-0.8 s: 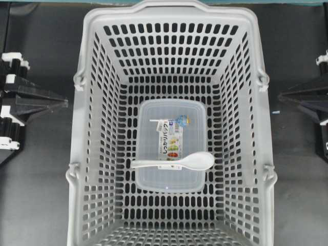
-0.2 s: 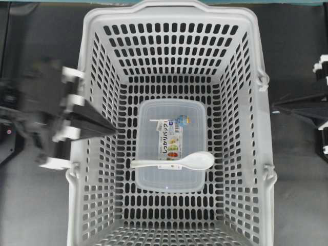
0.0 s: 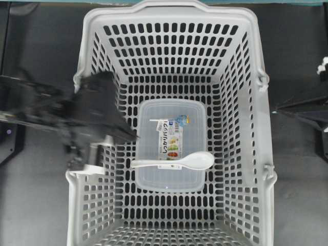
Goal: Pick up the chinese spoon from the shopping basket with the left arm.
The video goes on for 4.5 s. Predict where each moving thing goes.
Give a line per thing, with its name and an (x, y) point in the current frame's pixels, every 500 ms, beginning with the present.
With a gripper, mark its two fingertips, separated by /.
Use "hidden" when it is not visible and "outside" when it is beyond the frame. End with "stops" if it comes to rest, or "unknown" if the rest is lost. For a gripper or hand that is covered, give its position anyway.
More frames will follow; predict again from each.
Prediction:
white chinese spoon: (175, 162) (175, 162) (175, 162) (175, 164) (179, 160) (184, 154) (186, 151) stops
robot's left gripper: (136, 136)/(135, 139) (157, 147)/(156, 150) (172, 142)/(169, 178) (169, 151)/(167, 176) (171, 156)/(170, 164) (178, 144)/(177, 154) stops
robot's right gripper: (285, 114)/(284, 107) (295, 131)/(290, 88) (296, 131)/(290, 87) (295, 131)/(290, 89) (295, 130)/(290, 90) stops

